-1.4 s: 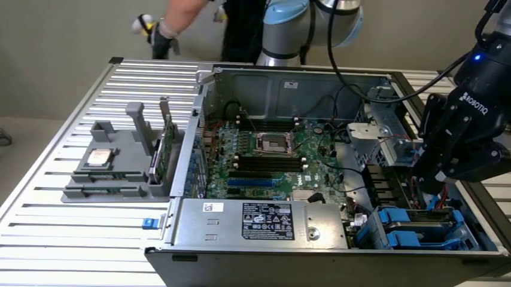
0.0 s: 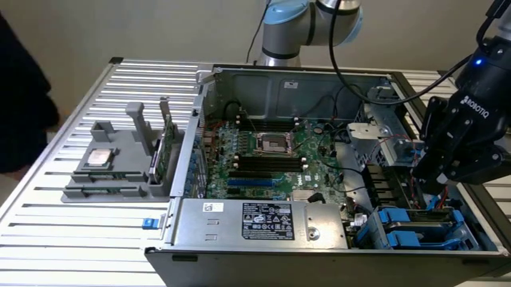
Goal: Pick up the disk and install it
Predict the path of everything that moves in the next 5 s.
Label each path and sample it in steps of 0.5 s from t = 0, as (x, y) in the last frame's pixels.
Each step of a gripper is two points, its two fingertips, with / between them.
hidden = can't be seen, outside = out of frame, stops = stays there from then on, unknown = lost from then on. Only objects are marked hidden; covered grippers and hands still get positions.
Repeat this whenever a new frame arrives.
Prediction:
black robot gripper: (414, 176)/(423, 191) (414, 178)/(423, 192) (414, 180)/(422, 193) (414, 182)/(422, 194) (414, 184)/(421, 196) (413, 187)/(420, 199) (411, 190)/(418, 202) (410, 193)/(417, 204) (409, 196)/(415, 207) (408, 191)/(418, 207) (407, 187)/(420, 208)

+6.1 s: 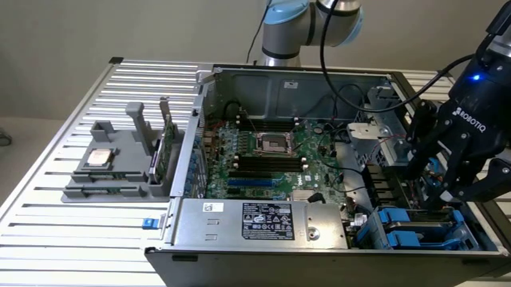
black robot gripper: (405, 176)/(426, 208) (405, 176)/(425, 207) (405, 176)/(424, 207) (406, 174)/(425, 206) (409, 173)/(428, 205) (412, 174)/(431, 205) (413, 176)/(432, 205) (414, 178)/(430, 204) (415, 180)/(429, 202) stops

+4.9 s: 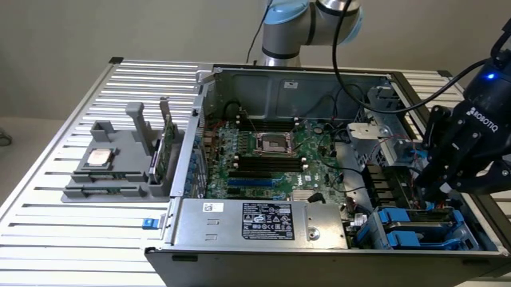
black robot gripper: (416, 183)/(426, 200) (416, 185)/(424, 200) (416, 186)/(423, 199) (415, 187)/(422, 199) (415, 189)/(421, 199) (414, 190)/(419, 200) (413, 194)/(419, 205) (413, 199)/(418, 210) (411, 201)/(417, 211) stops

